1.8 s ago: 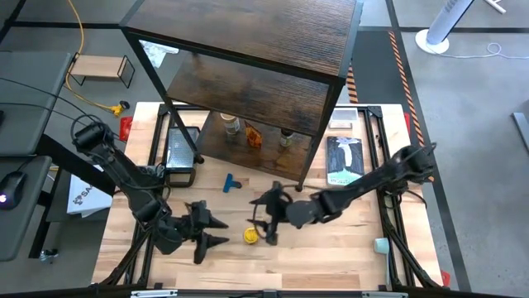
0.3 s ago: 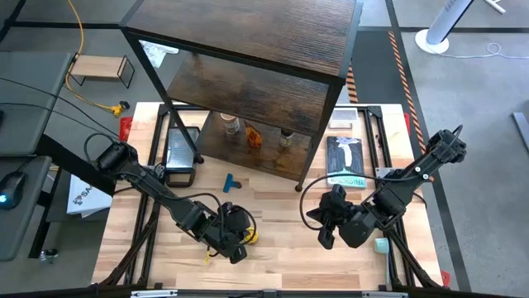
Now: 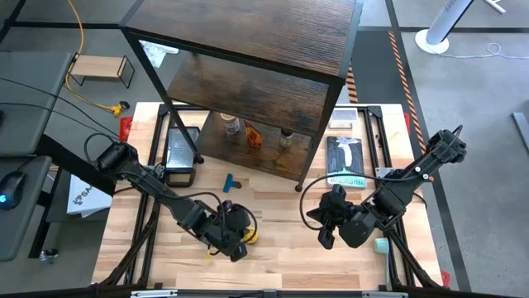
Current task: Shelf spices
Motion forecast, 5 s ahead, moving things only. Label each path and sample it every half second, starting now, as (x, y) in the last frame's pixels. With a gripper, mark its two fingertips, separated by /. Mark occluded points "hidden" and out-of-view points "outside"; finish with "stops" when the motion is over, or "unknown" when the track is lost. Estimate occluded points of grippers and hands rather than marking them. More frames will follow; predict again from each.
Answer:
robot's left gripper: (248, 231)/(248, 231) (245, 230)/(245, 230) (249, 233)/(249, 233) (252, 231)/(252, 231) (252, 234)/(252, 234) (252, 231)/(252, 231) (249, 238)/(249, 238) (256, 240)/(256, 240) (254, 237)/(254, 237) (254, 236)/(254, 236) (257, 231)/(257, 231)

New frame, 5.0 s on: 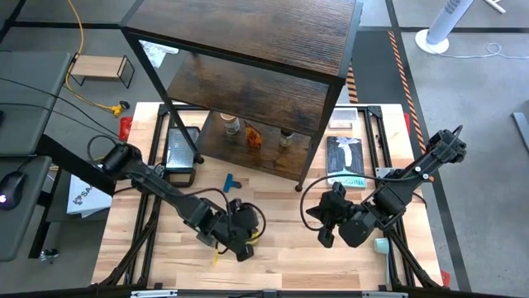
wooden shelf with black frame: (248, 83) (248, 83) (248, 83) (248, 83) (248, 83) (249, 81) (252, 76) (254, 71) stops
tan-lidded spice jar: (231, 123) (231, 123) (231, 123) (231, 123) (231, 123) (231, 121) (232, 117) (234, 113) stops
black-lidded spice jar: (286, 137) (286, 137) (286, 137) (286, 137) (286, 137) (287, 134) (288, 127) (290, 121) stops
robot's left gripper: (257, 231)/(257, 231) (250, 237)/(250, 237) (254, 234)/(254, 234) (248, 177)/(248, 178) (243, 143)/(249, 157) (257, 122)/(256, 139) (256, 116)/(255, 133) (260, 138)/(260, 154) (267, 113)/(267, 128) (260, 112)/(258, 127) (259, 119)/(258, 127)
robot's right gripper: (306, 212)/(306, 212) (306, 212)/(306, 212) (306, 211)/(306, 211) (303, 216)/(303, 216) (307, 217)/(307, 217) (303, 201)/(303, 201) stops

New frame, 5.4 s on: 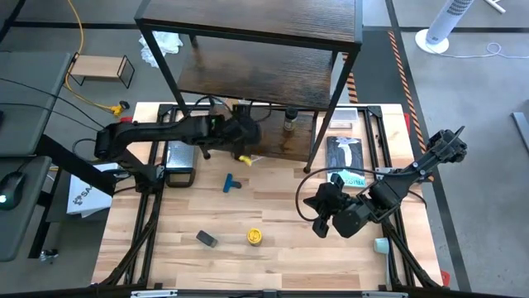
wooden shelf with black frame: (255, 70) (255, 70) (255, 70) (255, 70) (255, 70) (255, 70) (255, 70) (255, 70) (261, 71) (278, 74) (284, 80)
tan-lidded spice jar: (234, 112) (234, 112) (234, 112) (234, 112) (234, 112) (234, 112) (234, 112) (234, 112) (237, 117) (245, 132) (249, 143)
black-lidded spice jar: (290, 119) (290, 119) (290, 119) (290, 119) (290, 119) (290, 119) (290, 119) (290, 119) (293, 120) (301, 123) hidden
blue T-shaped tool: (231, 183) (231, 183) (231, 183) (231, 183) (231, 183) (231, 183) (231, 183) (231, 183) (233, 186) (235, 195) (239, 203)
robot's left gripper: (255, 129)/(255, 129) (218, 198)/(218, 198) (209, 212)/(209, 212) (211, 216)/(211, 221) (225, 185)/(228, 197) (196, 160)/(197, 160) (183, 131)/(183, 131) (167, 105)/(167, 105) (196, 116)/(196, 116) (218, 145)/(218, 145) (225, 179)/(225, 179)
robot's right gripper: (303, 201)/(303, 201) (306, 202)/(306, 202) (306, 201)/(306, 201) (306, 202)/(306, 202) (300, 192)/(300, 192) (299, 168)/(299, 168) (300, 168)/(300, 168) (304, 164)/(304, 164) (306, 166)/(306, 166) (313, 165)/(313, 165) (311, 164)/(311, 164)

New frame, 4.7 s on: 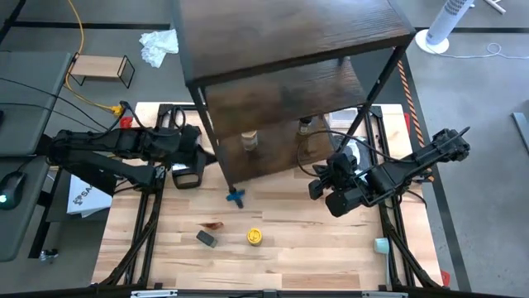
wooden shelf with black frame: (285, 75) (283, 83) (282, 91) stops
tan-lidded spice jar: (249, 137) (249, 147) (249, 156) stops
blue T-shaped tool: (236, 198) (241, 207) (246, 216) stops
robot's left gripper: (221, 160)/(221, 160) (225, 190)/(225, 190) (214, 186)/(214, 186) (204, 176)/(204, 176) stops
robot's right gripper: (313, 166)/(313, 166) (303, 160)/(303, 160) (293, 158)/(302, 150) (284, 192)/(298, 183) (294, 141)/(311, 138) (299, 125)/(316, 124) (302, 123)/(319, 121) (307, 119)/(324, 118) (308, 120)/(320, 119) (305, 134)/(305, 134) (297, 148)/(298, 148)

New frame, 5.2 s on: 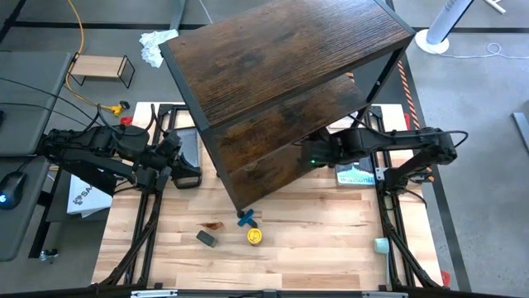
dark paperback book: (355, 161) (355, 157) (354, 153) stops
robot's right gripper: (311, 151)/(316, 149) (307, 147)/(323, 139) (306, 147)/(321, 139) (312, 159)/(327, 151) (307, 139)/(324, 132) (312, 129)/(329, 124) (307, 126)/(319, 117) (320, 118)/(333, 111) (314, 130)/(327, 123) (312, 123)/(326, 119) (306, 130)/(319, 126)

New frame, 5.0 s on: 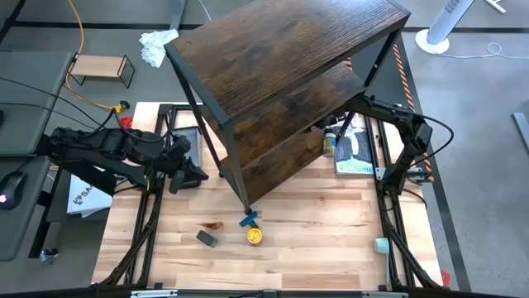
robot's right gripper: (306, 130)/(319, 126) (309, 131)/(323, 127) (282, 140)/(293, 132) (290, 174)/(297, 161) (317, 177)/(332, 172) (323, 165)/(339, 165) (315, 157)/(331, 155) (291, 160)/(305, 156) (312, 143)/(328, 140) (320, 150)/(336, 148) (322, 149)/(337, 146)

